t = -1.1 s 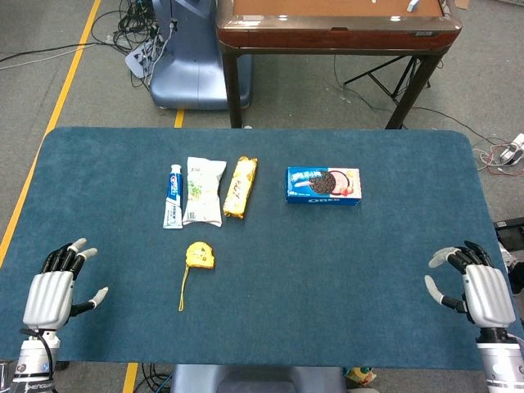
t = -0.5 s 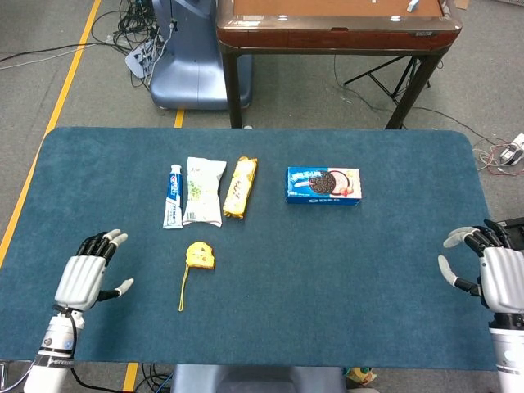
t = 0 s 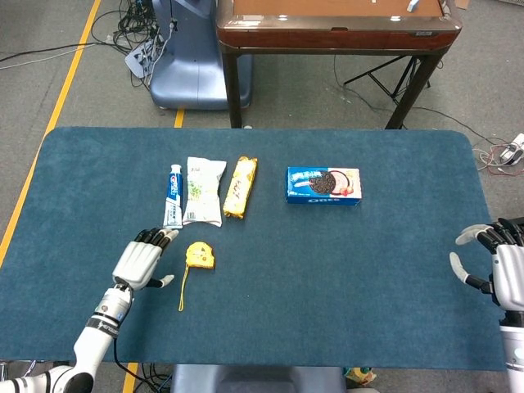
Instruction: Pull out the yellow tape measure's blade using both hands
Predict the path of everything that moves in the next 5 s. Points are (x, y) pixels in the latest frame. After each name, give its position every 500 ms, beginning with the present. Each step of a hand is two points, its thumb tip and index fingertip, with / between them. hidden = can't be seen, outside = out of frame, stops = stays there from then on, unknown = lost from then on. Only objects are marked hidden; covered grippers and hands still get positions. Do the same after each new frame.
yellow tape measure: (199, 257) (199, 257) (199, 257) (199, 257) (201, 254) (203, 244) (213, 236) (219, 233) stops
left robot hand: (173, 277)/(177, 233) (194, 273)/(201, 231) (198, 271)/(204, 234) (200, 270)/(203, 238) (202, 267)/(203, 236) (205, 257)/(204, 225) (216, 250)/(213, 218) (222, 247)/(219, 214) stops
right robot hand: (452, 254)/(457, 242) (463, 256)/(469, 244) (472, 260)/(477, 248) (476, 261)/(481, 249) (469, 260)/(474, 247) (412, 252)/(414, 229) (310, 249)/(305, 207) (247, 248)/(238, 206) (236, 244)/(226, 202) (233, 243)/(224, 201) (233, 238)/(225, 205)

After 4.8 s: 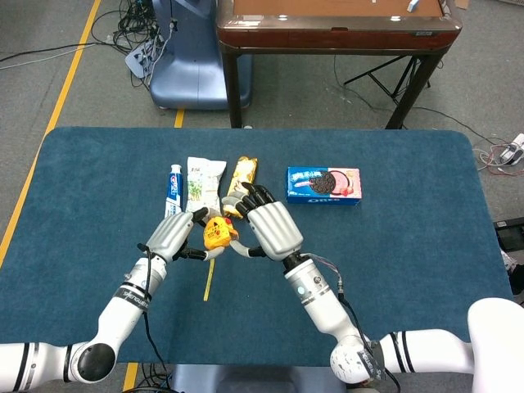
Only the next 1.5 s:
yellow tape measure: (219, 235) (216, 234) (213, 234) (202, 236)
left robot hand: (224, 248)/(220, 216) (219, 247)/(217, 216) (217, 246)/(214, 215) (205, 249)/(202, 217)
right robot hand: (232, 242)/(223, 201) (235, 231)/(230, 211) (237, 225)/(235, 217) (254, 215)/(253, 210)

